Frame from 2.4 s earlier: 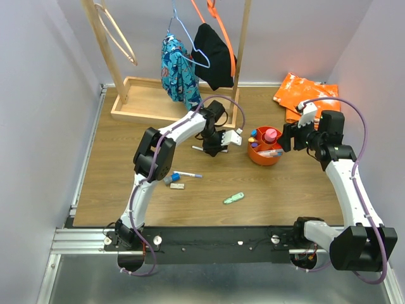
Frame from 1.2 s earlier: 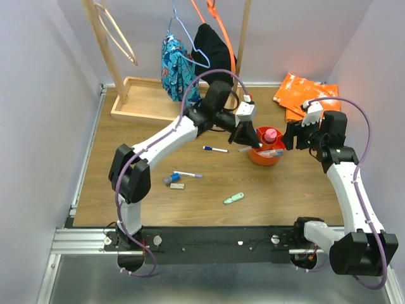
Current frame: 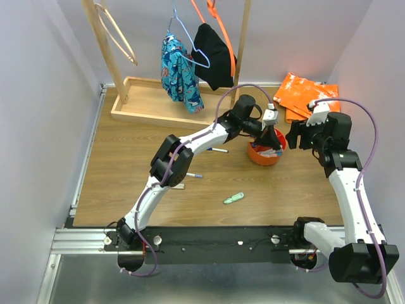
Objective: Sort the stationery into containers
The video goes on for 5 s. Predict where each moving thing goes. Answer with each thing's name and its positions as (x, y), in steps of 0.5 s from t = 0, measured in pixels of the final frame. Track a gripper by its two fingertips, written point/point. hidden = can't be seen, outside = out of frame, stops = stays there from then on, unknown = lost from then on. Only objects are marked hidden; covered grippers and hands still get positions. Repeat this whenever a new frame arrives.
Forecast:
white marker with dark blue cap: (215, 149) (215, 149) (215, 149) (215, 149) (215, 149) (215, 149) (218, 153) (246, 149) (258, 136) (259, 139) (259, 142)
robot's left gripper: (281, 147)/(281, 147) (277, 143)/(276, 150) (223, 142)/(223, 151) (172, 148)/(176, 155) (154, 152)/(160, 157) (154, 151)/(160, 156) (154, 152)/(160, 157) (174, 152)/(178, 157) (185, 148)/(188, 155) stops
robot's right gripper: (287, 136)/(304, 132) (286, 136)/(303, 133) (275, 134)/(289, 127) (221, 135)/(228, 123) (209, 148)/(213, 137) (205, 151)/(209, 141) (206, 151)/(206, 151) (237, 133)/(237, 133) (257, 124)/(257, 124) (260, 129)/(260, 129) (259, 132)/(259, 132)

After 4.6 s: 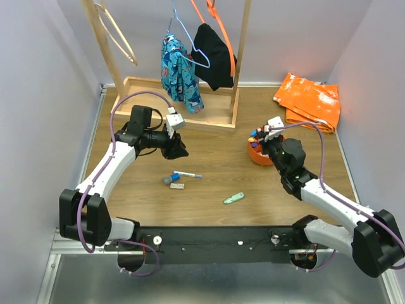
white marker with lavender cap: (188, 174) (188, 174) (188, 174) (188, 174) (188, 174) (188, 174) (188, 176) (227, 150) (253, 141) (261, 141) (268, 142)
robot's left gripper: (187, 147)/(189, 154) (186, 149)/(188, 155) (188, 150)/(190, 156) (190, 152)/(192, 159) (195, 171)/(194, 177) (196, 174)/(196, 178) (196, 178)/(196, 178) (234, 143)/(234, 143) (276, 138)/(276, 138) (279, 136)/(279, 136) (276, 136)/(276, 136)
robot's right gripper: (260, 131)/(260, 131) (258, 133)/(258, 133) (256, 137)/(261, 135) (264, 119)/(275, 115) (259, 135)/(273, 128) (263, 130)/(278, 122) (279, 117)/(304, 114) (302, 111)/(326, 118) (296, 130)/(319, 132) stops

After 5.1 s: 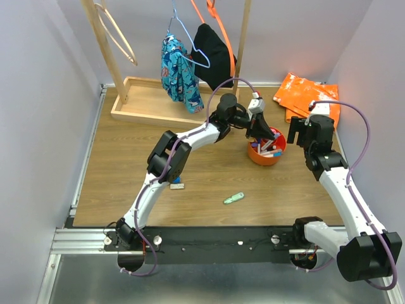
pale green highlighter: (234, 198) (234, 198) (234, 198) (234, 198) (234, 198) (233, 198) (213, 161) (210, 149) (210, 149) (210, 149) (212, 154)
robot's left gripper: (274, 136)/(274, 136) (267, 140)/(266, 144) (268, 125)/(267, 134) (197, 151)/(202, 161) (168, 153)/(176, 160) (161, 158)/(169, 164) (163, 158)/(170, 165) (168, 156)/(175, 164) (165, 157)/(176, 171) stops
robot's right gripper: (294, 131)/(317, 133) (294, 131)/(316, 132) (284, 128)/(305, 123) (243, 178)/(245, 159) (234, 199)/(228, 183) (227, 200)/(224, 193) (220, 152)/(220, 152) (227, 151)/(230, 140) (214, 152)/(213, 141) (212, 153)/(209, 143) (210, 153)/(209, 151)

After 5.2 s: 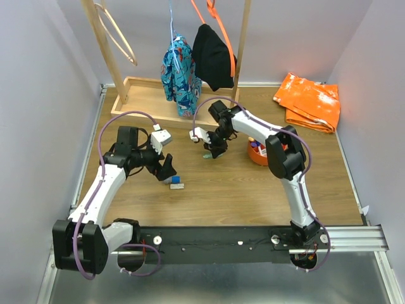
pale green highlighter: (213, 155) (233, 129) (273, 121) (286, 123) (286, 130) (282, 138) (281, 141) (281, 141) hidden (281, 141) (281, 141)
robot's left gripper: (165, 158)/(176, 172) (174, 148)/(184, 163) (187, 148)/(194, 164) (190, 148)/(196, 164) (189, 148)/(196, 164) (189, 148)/(195, 164) (189, 149)/(195, 165) (184, 160)/(189, 178) (160, 163)/(168, 176) (123, 156)/(143, 158) (113, 159)/(133, 157)
robot's right gripper: (212, 157)/(211, 154) (235, 116)/(236, 113) (274, 124)/(277, 123) (287, 125)/(290, 126) (285, 133)/(288, 134) (281, 137)/(285, 138) (280, 135)/(287, 137) (283, 117)/(296, 117) (236, 152)/(241, 140) (188, 178)/(187, 169) (169, 183)/(169, 183)

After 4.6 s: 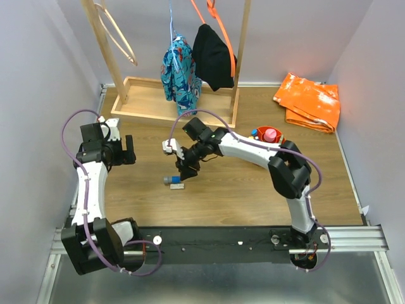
off-white eraser: (177, 186) (177, 186) hidden hidden (180, 185) (180, 185) (180, 185) (180, 186) (191, 180) (221, 153) (238, 144)
blue and grey cylinder: (171, 180) (171, 180) hidden hidden hidden hidden hidden hidden hidden (174, 163) (174, 163)
robot's left gripper: (115, 158)/(135, 157) (113, 160)/(134, 158) (114, 160)/(135, 158) (117, 159)/(137, 157) (121, 158)/(140, 155) (122, 157)/(141, 155) (123, 157)/(142, 155) (123, 157)/(142, 154) (129, 157)/(146, 155) (153, 148)/(168, 153) (165, 142)/(178, 148)
robot's right gripper: (180, 180)/(179, 173) (169, 185)/(169, 185) (173, 196)/(170, 189) (173, 195)/(171, 188) (176, 190)/(174, 182) (177, 182)/(176, 174) (176, 185)/(176, 174) (174, 188)/(175, 183) (178, 176)/(178, 174) (210, 131)/(211, 130) (268, 118)/(270, 117)

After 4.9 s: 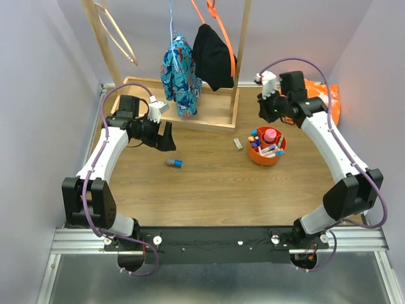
off-white eraser: (238, 144) (238, 144) (238, 144) (238, 144) (238, 144) (233, 143) (235, 137) (270, 139) (283, 143) stops
robot's left gripper: (162, 141)/(176, 148) (168, 149)/(181, 157) (159, 155)/(174, 163) (157, 157)/(172, 165) (157, 159)/(171, 165) (157, 158)/(171, 165) (159, 154)/(173, 160) (164, 146)/(177, 153) stops
robot's right gripper: (259, 115)/(259, 115) (244, 128)/(251, 122) (231, 135)/(240, 130) (230, 142)/(237, 137) (231, 146)/(238, 141) (233, 143)/(233, 143) (227, 132)/(227, 131) (277, 128)/(278, 127) (284, 138)/(285, 138) (280, 139)/(281, 138) (277, 134)/(283, 133)

